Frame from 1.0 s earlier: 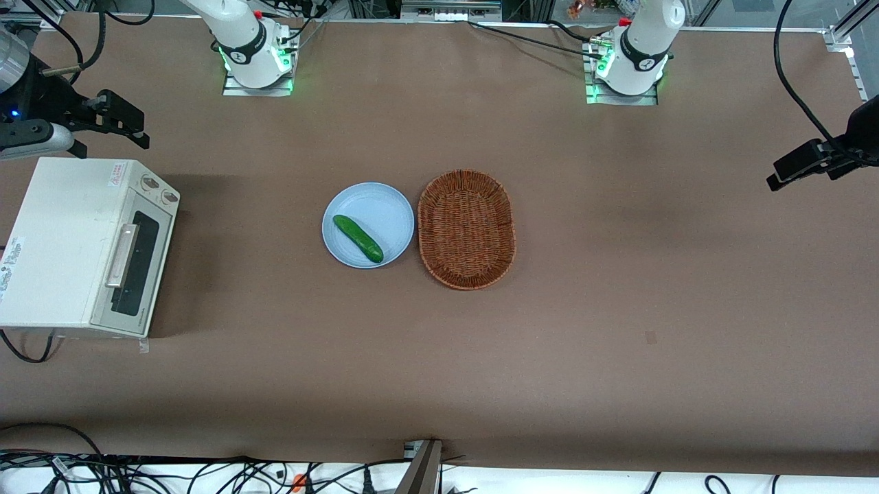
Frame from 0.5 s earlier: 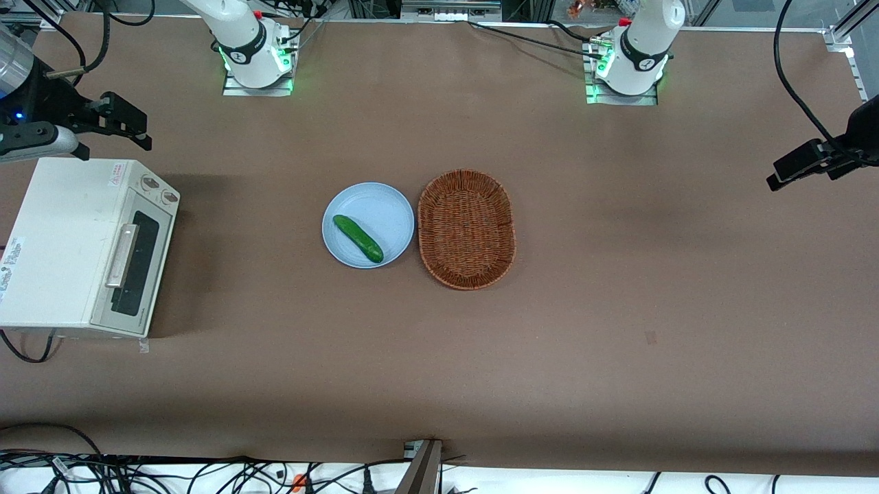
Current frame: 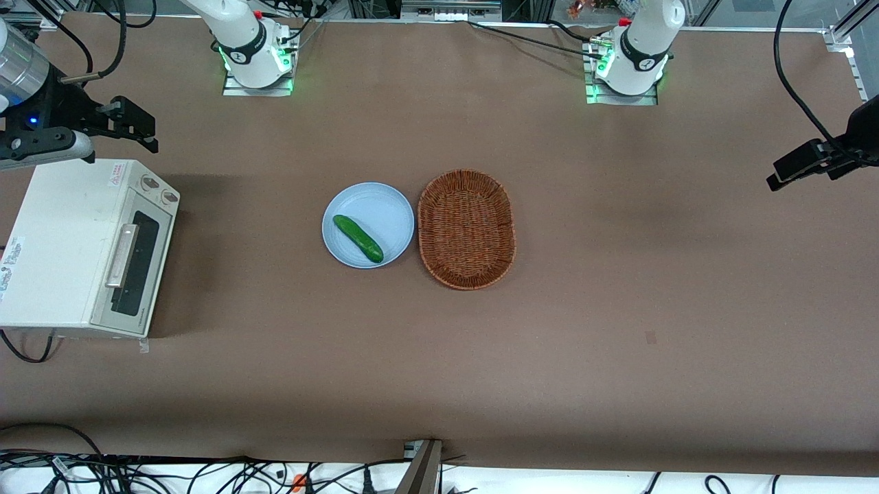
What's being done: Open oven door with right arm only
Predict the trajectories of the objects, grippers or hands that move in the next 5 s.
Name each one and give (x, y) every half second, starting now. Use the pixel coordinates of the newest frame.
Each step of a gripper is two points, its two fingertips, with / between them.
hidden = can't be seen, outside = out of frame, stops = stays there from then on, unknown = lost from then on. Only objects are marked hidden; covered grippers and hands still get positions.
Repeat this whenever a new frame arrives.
toaster oven door: (133, 265) (133, 265) (133, 265) (133, 265) (133, 265) (133, 265) (146, 267) (165, 271) (184, 275) stops
gripper: (95, 158)/(153, 148) (96, 162)/(153, 152) (91, 169)/(148, 160) (109, 231)/(148, 226) (124, 256)/(125, 256) (119, 260)/(120, 260) (122, 262)/(123, 262) (143, 265)/(143, 265) (202, 282)/(203, 282) (200, 290)/(215, 291) (152, 246)/(197, 243)

